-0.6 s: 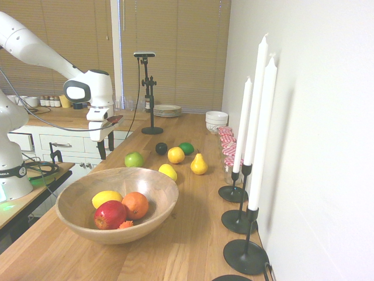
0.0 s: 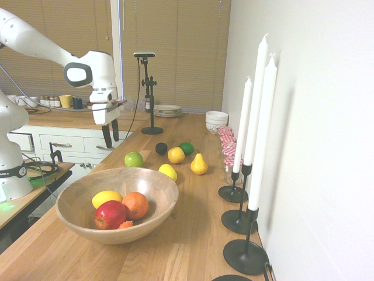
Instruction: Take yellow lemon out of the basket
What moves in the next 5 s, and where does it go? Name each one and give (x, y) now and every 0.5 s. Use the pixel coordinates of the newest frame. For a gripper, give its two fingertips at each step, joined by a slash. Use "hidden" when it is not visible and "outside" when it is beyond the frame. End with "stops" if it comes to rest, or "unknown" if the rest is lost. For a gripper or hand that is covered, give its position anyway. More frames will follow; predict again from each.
yellow lemon: (107, 200) (107, 200) (107, 200) (107, 200) (107, 200) (107, 200) (107, 201) (112, 185) (124, 145) (142, 126) (148, 131)
robot gripper: (109, 148)/(116, 141) (105, 150)/(116, 143) (102, 157)/(115, 148) (102, 179)/(117, 166) (102, 201)/(119, 185) (101, 206)/(117, 190) (100, 210)/(115, 194) (104, 196)/(118, 182) (119, 156)/(129, 142) (139, 134)/(144, 125) (147, 139)/(149, 130)

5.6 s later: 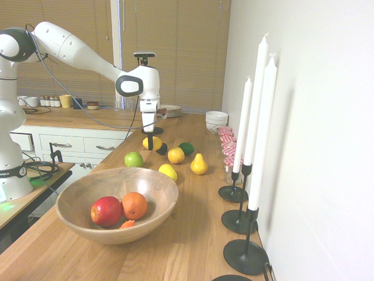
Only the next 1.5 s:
yellow lemon: (152, 143) (157, 149) stops
robot gripper: (151, 150)/(152, 141) (155, 156)/(157, 147) stops

